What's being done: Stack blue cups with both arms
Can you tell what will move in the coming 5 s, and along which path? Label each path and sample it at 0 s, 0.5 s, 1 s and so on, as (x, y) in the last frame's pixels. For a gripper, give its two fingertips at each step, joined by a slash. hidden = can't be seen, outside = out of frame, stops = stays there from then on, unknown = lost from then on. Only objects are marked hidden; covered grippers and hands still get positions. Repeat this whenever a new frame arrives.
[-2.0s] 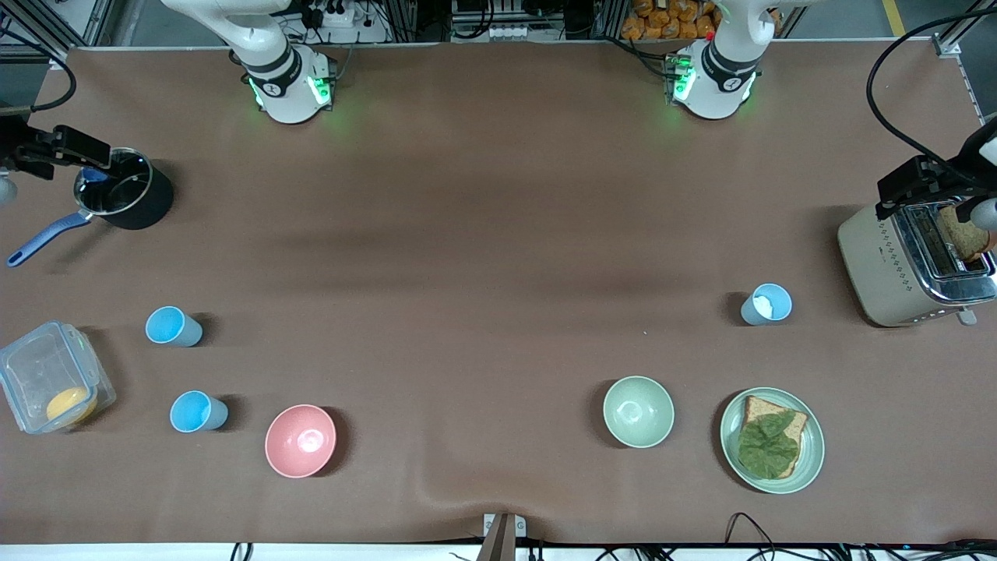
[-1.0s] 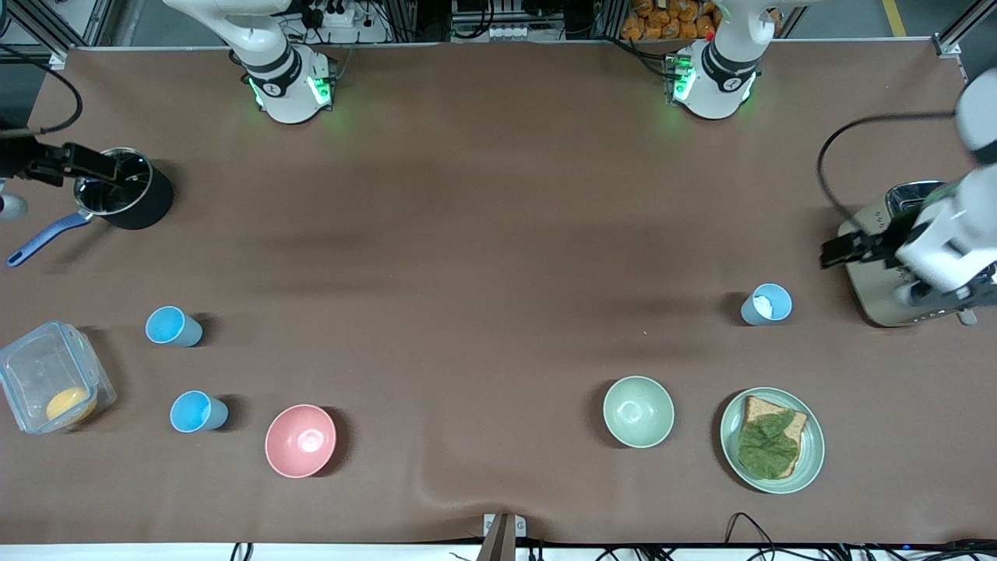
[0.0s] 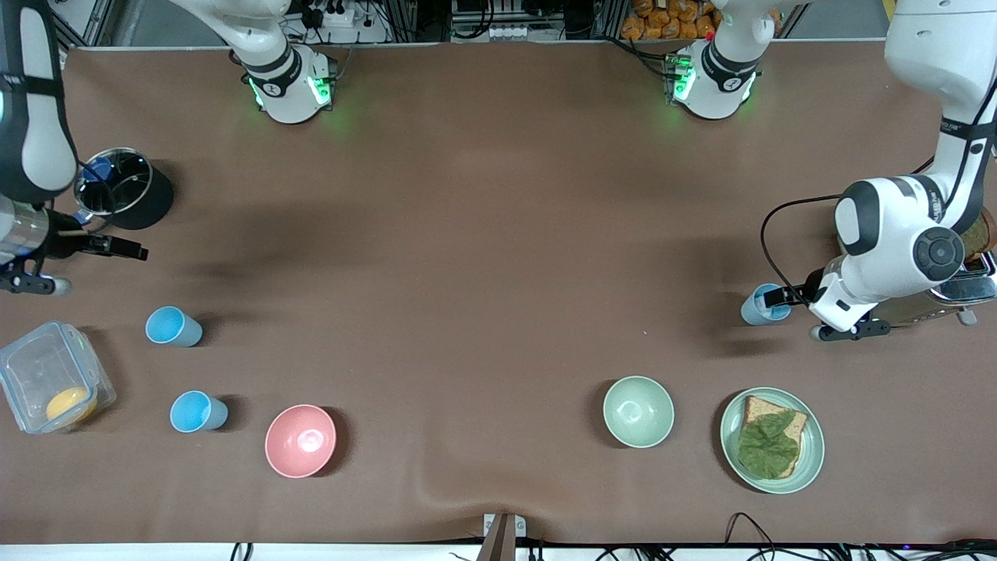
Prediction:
blue cup with white contents: (766, 304) (763, 305) (755, 308) (695, 299) (568, 256) (508, 244) (475, 246) (446, 248) stops
empty blue cup: (173, 327) (173, 327) (173, 327) (173, 327) (173, 327) (168, 313) (162, 294) (160, 274) (202, 255) (274, 242) (362, 236)
robot's left gripper: (770, 304)/(810, 299) (767, 305)/(792, 302) (773, 308)/(775, 308) (718, 305)/(719, 305) (589, 257)/(590, 257) (488, 223)/(490, 222) (461, 230)/(462, 230) (454, 246)/(468, 240) (423, 254)/(462, 237) (470, 250)/(513, 226) (591, 276)/(635, 247)
robot's right gripper: (100, 250)/(143, 255) (112, 292)/(156, 289) (108, 329)/(152, 316) (122, 334)/(163, 321) (128, 338)/(168, 326) (151, 334)/(163, 330) (155, 318)/(157, 317) (145, 281)/(146, 280) (188, 258)/(190, 258) (255, 243)/(257, 243) (352, 234)/(354, 234)

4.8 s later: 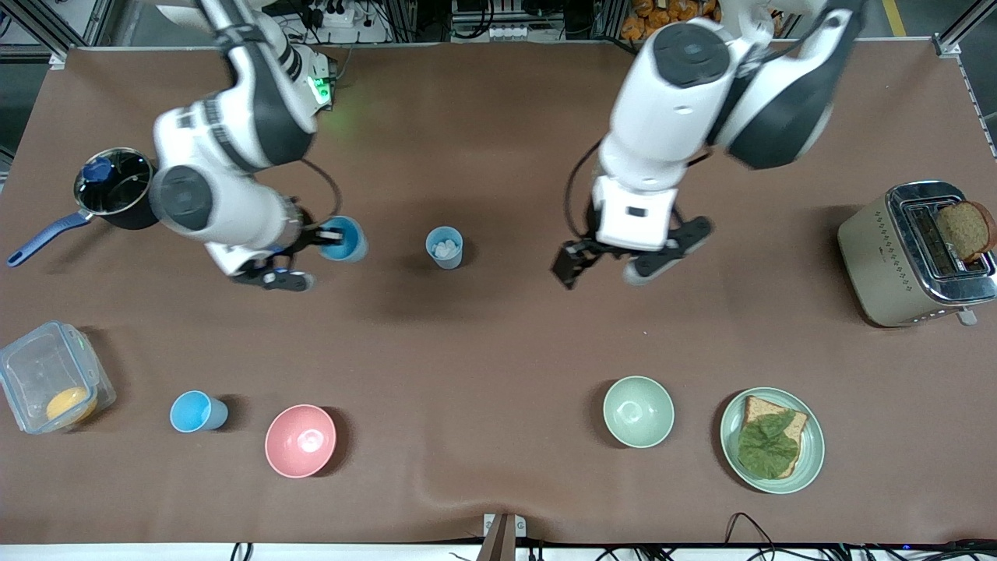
empty blue cup: (341, 238) (408, 232) (425, 229) (431, 233) (438, 236) stops
robot's left gripper: (564, 284)/(608, 256) (646, 233)/(696, 204) (705, 227)/(763, 203) (792, 220)/(857, 209) (852, 220)/(920, 211) (851, 218)/(919, 209) (838, 228)/(905, 221) (829, 231)/(895, 224) (822, 231)/(889, 225) stops
robot's right gripper: (326, 239)/(328, 239) (394, 229)/(395, 229) (412, 227)/(413, 228) (424, 228)/(425, 228) (428, 227)/(430, 228) (401, 223)/(430, 236) (284, 229)/(331, 236) (176, 225)/(226, 221) (76, 209)/(130, 205) (60, 191)/(126, 186) (55, 190)/(122, 186)

